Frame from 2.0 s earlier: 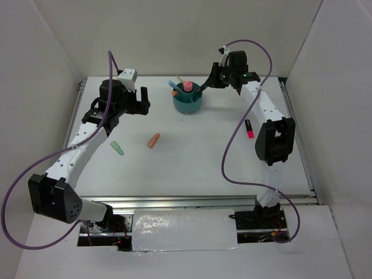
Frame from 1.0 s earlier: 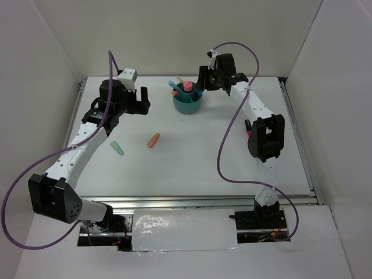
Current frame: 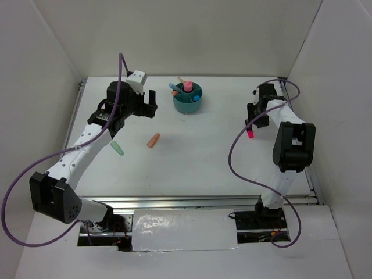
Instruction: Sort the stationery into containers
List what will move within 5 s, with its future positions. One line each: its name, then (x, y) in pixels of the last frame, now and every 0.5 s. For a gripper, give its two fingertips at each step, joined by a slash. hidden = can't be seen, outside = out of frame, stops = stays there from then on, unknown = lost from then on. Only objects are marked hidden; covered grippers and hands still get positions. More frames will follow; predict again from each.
black highlighter with pink cap: (249, 128) (248, 129) (238, 131) (201, 139) (195, 146) (193, 147) (190, 134) (189, 120) (189, 115) (188, 115) (205, 92)
robot's left gripper: (138, 101)/(156, 106) (138, 103)/(157, 109) (151, 111)/(163, 123) (182, 128)/(180, 141) (187, 139)/(183, 149) (187, 144)/(185, 147) (184, 145)/(183, 148) (180, 121)/(180, 123) (182, 118)/(183, 120) (179, 112)/(184, 125) (140, 100)/(156, 109)
robot's right gripper: (249, 127)/(258, 127) (246, 127)/(254, 127) (238, 126)/(242, 126) (196, 139)/(198, 138) (190, 146)/(191, 144) (188, 148)/(189, 146) (193, 134)/(197, 129) (201, 116)/(204, 110) (194, 110)/(196, 107) (193, 110)/(194, 108) (208, 89)/(211, 89)

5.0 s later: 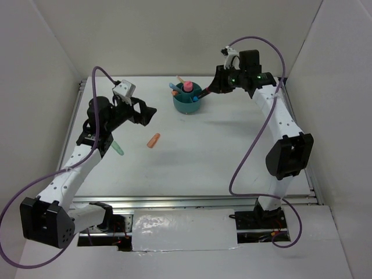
black highlighter with pink cap: (205, 92) (201, 90) (199, 90) (197, 95) (196, 98) (196, 98) hidden hidden (196, 98) stops
short orange highlighter: (153, 140) (153, 140) (153, 140) (153, 140) (153, 140) (154, 139) (164, 124) (171, 122) (184, 99) (189, 88) (186, 91)
robot's left gripper: (140, 100)/(156, 109) (128, 111)/(146, 116) (126, 118)/(143, 123) (130, 121)/(146, 127) (146, 137)/(156, 142) (149, 139)/(157, 143) (159, 129)/(163, 131) (171, 121)/(175, 124) (151, 116)/(167, 124) (126, 117)/(144, 120) (121, 118)/(140, 120)
robot's right gripper: (208, 89)/(211, 89) (204, 87)/(207, 86) (201, 86)/(204, 85) (198, 89)/(206, 87) (202, 82)/(211, 81) (204, 96)/(212, 95) (187, 105)/(194, 104) (172, 119)/(176, 119) (181, 104)/(182, 104) (190, 80)/(191, 79) (185, 89)/(186, 88)

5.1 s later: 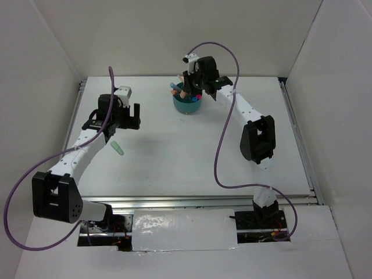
short orange highlighter: (185, 92) (187, 97) (188, 101) (188, 101) hidden hidden hidden hidden hidden hidden hidden
short green highlighter: (117, 148) (117, 148) (117, 148) (117, 148) (119, 145) (133, 123) (139, 110) stops
robot's left gripper: (121, 119)/(139, 121) (110, 128)/(128, 126) (101, 145)/(117, 138) (107, 149)/(119, 142) (116, 146)/(120, 143) (129, 120)/(131, 115) (134, 110)/(135, 104) (136, 112)/(136, 106) (136, 111)/(136, 106) (136, 111)/(136, 105) (136, 114)/(136, 99)
robot's right gripper: (184, 90)/(185, 89) (183, 96)/(187, 93) (179, 94)/(186, 90) (181, 91)/(189, 87) (180, 104)/(188, 101) (164, 109)/(172, 105) (143, 118)/(152, 112) (140, 113)/(147, 110) (138, 115)/(146, 110) (139, 115)/(144, 113) (142, 114)/(144, 113)

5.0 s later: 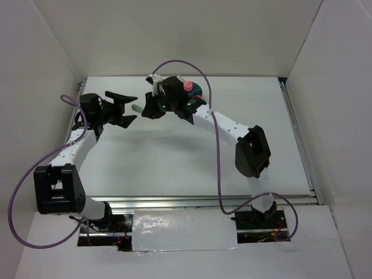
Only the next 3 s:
short green highlighter: (139, 109) (181, 101) (190, 102) (190, 100) (186, 101) stops
robot's left gripper: (136, 115)/(136, 98) (118, 105)/(125, 91) (123, 106)/(132, 95) (126, 106)/(136, 97) (126, 107)/(136, 97) stops
robot's right gripper: (143, 114)/(144, 113) (181, 104)/(183, 103) (193, 105)/(195, 104) (192, 104)/(193, 103) (189, 104)/(190, 103) (187, 102)/(188, 101) (184, 103)/(190, 98)

